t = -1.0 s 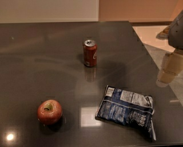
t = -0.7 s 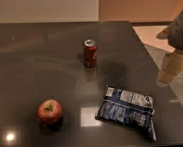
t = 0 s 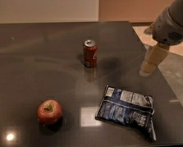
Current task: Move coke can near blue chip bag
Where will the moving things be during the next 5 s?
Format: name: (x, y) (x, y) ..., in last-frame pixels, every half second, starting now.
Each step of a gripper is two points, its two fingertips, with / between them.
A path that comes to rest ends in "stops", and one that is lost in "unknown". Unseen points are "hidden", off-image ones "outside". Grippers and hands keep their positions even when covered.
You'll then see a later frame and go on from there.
red coke can: (90, 53) (90, 53) (90, 53) (90, 53) (90, 53) (90, 53) (90, 53) (96, 55) (105, 61) (112, 66) (121, 68)
robot gripper: (144, 74)/(145, 32) (128, 67)/(132, 30) (112, 63)/(118, 31) (99, 60)/(107, 32) (91, 60)/(99, 34) (89, 58)/(95, 39) (89, 54)/(93, 43) (95, 57)/(99, 44) (104, 64)/(109, 49) (111, 69)/(116, 53) (119, 71)/(125, 55)

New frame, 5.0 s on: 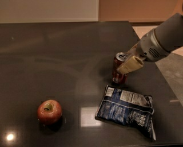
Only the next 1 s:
red coke can: (121, 68) (124, 71) (125, 72)
robot gripper: (119, 71)/(125, 55) (123, 74)/(128, 58) (124, 75)/(130, 59)

